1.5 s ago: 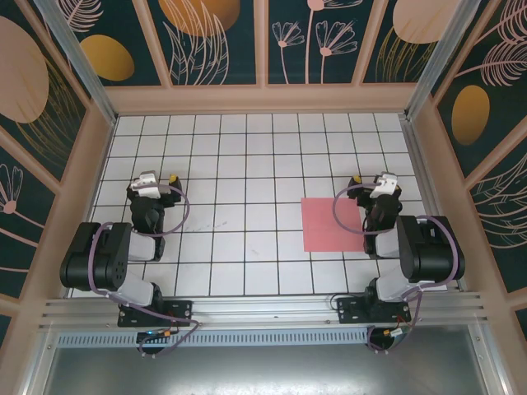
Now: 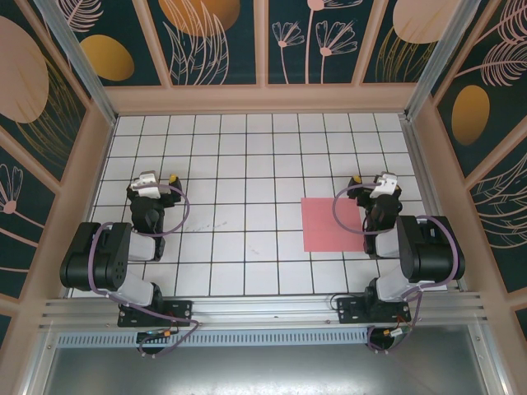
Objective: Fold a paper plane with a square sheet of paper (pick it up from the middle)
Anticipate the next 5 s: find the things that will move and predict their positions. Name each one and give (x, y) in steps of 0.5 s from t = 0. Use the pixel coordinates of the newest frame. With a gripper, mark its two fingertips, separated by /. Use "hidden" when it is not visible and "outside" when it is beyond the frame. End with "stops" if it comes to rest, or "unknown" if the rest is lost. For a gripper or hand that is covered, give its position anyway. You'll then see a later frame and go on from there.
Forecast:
pink square sheet of paper: (333, 224) (333, 224) (333, 224) (333, 224) (333, 224) (333, 224) (333, 224) (333, 224) (333, 224) (315, 211) (302, 206)
robot's left gripper: (142, 180)/(171, 176) (142, 180)/(171, 176) (142, 180)/(171, 176) (142, 180)/(171, 176) (131, 178)/(161, 170) (126, 186)/(147, 167) (164, 193)/(182, 177) (192, 197)/(209, 184) (207, 200)/(224, 190) (203, 195)/(220, 185) (201, 195)/(219, 186)
robot's right gripper: (359, 176)/(387, 182) (356, 176)/(384, 180) (354, 177)/(382, 180) (354, 177)/(381, 180) (356, 158)/(383, 163) (351, 156)/(371, 170) (309, 173)/(328, 185) (298, 182)/(313, 191) (308, 203)/(325, 212) (293, 192)/(309, 202) (284, 188)/(301, 197)

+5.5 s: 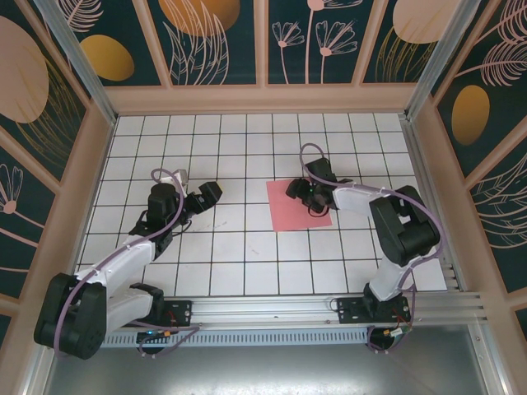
robot's left gripper: (202, 196)/(219, 187) (204, 197)/(221, 188) (210, 198)/(227, 190) (208, 199)/(226, 190) (207, 198)/(225, 190) (216, 201)/(236, 194) (216, 200)/(235, 192) stops
robot's right gripper: (291, 193)/(307, 203) (281, 189)/(297, 198) (283, 194)/(300, 202) (284, 192)/(300, 203) (285, 183)/(306, 190) (280, 191)/(303, 193) (278, 195)/(301, 195) (278, 198)/(300, 197) (277, 200)/(297, 193) (276, 195)/(299, 194) (277, 198)/(300, 201)

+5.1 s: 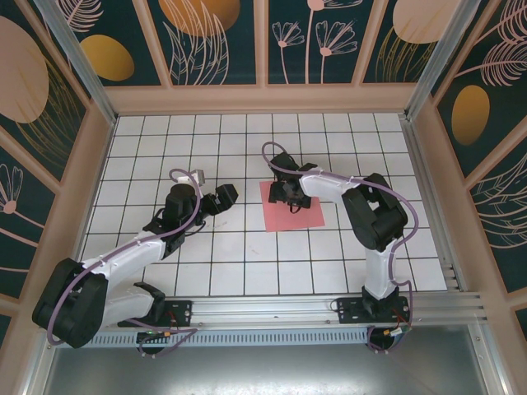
pink square sheet of paper: (291, 203) (291, 203) (291, 203) (291, 203) (291, 203) (292, 203) (293, 202) (271, 193) (273, 196) (280, 201) (283, 205)
robot's left gripper: (215, 197)/(235, 189) (215, 197)/(235, 190) (215, 198)/(235, 190) (215, 198)/(235, 190) (216, 199)/(235, 191) (216, 199)/(236, 191) (216, 199)/(235, 191) (216, 199)/(236, 191) (224, 201)/(242, 194) (230, 200)/(247, 194) (237, 199)/(253, 194)
robot's right gripper: (277, 198)/(300, 202) (278, 202)/(301, 201) (280, 194)/(303, 193) (279, 199)/(305, 196) (277, 201)/(302, 197) (278, 200)/(299, 197) (285, 197)/(294, 197) (268, 179)/(274, 183) (275, 194)/(286, 200) (283, 193)/(298, 199) (290, 195)/(304, 201)

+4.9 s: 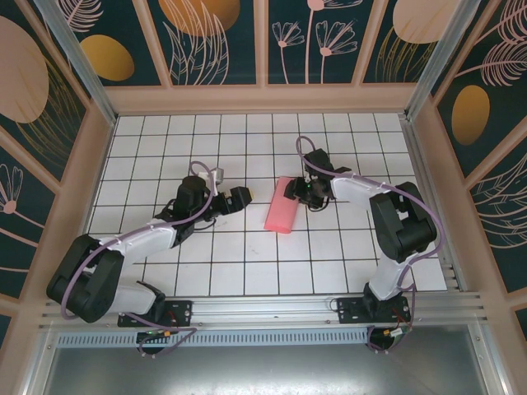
robot's left gripper: (235, 199)/(252, 194) (238, 199)/(254, 194) (238, 199)/(254, 194) (238, 199)/(254, 194) (238, 199)/(254, 194) (238, 199)/(255, 194) (239, 199)/(255, 194) (239, 199)/(255, 194) (245, 197)/(255, 193) (267, 196)/(267, 196) (270, 199)/(270, 199)

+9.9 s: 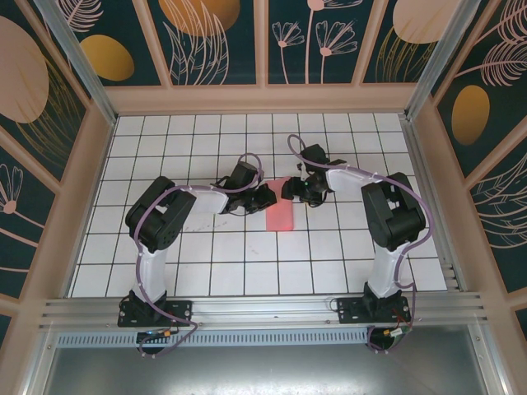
robot's left gripper: (275, 202)/(276, 201) (275, 202)/(276, 201) (271, 190)/(274, 189) (266, 189)/(269, 188) (264, 191)/(267, 190) (266, 192)/(268, 191) (274, 196)/(275, 195) (275, 197)/(275, 197) (274, 202)/(274, 202) stops
robot's right gripper: (285, 197)/(301, 201) (285, 198)/(301, 200) (286, 198)/(302, 200) (287, 198)/(302, 200) (287, 198)/(302, 200) (287, 199)/(302, 201) (287, 199)/(303, 201) (287, 199)/(303, 201) (287, 199)/(303, 201) (286, 190)/(303, 193) (288, 191)/(289, 191)

